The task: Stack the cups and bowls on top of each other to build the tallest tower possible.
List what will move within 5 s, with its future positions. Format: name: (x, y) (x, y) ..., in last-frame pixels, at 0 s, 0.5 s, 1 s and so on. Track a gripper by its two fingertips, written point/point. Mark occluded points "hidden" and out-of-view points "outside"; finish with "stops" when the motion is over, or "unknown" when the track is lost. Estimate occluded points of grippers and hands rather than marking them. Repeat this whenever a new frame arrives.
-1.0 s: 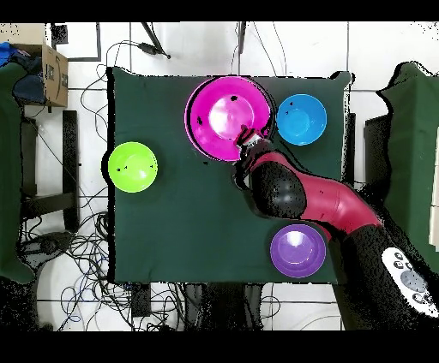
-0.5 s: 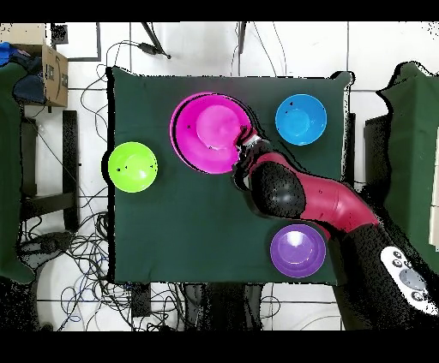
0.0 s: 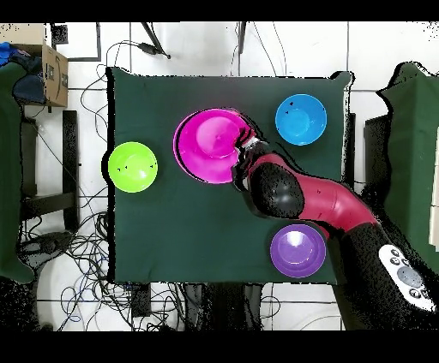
large pink bowl: (212, 146) (212, 144) (215, 142) (216, 135) (210, 125) (205, 120) (207, 119) (211, 117) (216, 114) stops
gripper: (245, 128)/(254, 138) (246, 127)/(255, 137) (249, 125)/(258, 135) (249, 115)/(259, 126) (238, 101)/(249, 111) (235, 98)/(246, 109) (238, 97)/(248, 108) (242, 94)/(253, 105) (247, 95)/(258, 105) stops

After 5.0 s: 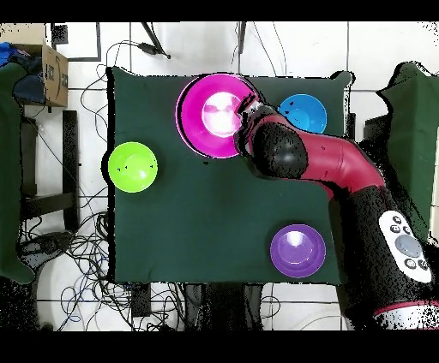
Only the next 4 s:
large pink bowl: (218, 115) (219, 116) (220, 116) (220, 117) (221, 120) (222, 123) (223, 123) (223, 123) (226, 124)
gripper: (250, 96)/(261, 107) (251, 96)/(262, 107) (252, 97)/(262, 107) (252, 98)/(263, 109) (252, 102)/(263, 113) (255, 100)/(266, 110) (255, 99)/(266, 110) (256, 100)/(267, 111) (260, 103)/(271, 114)

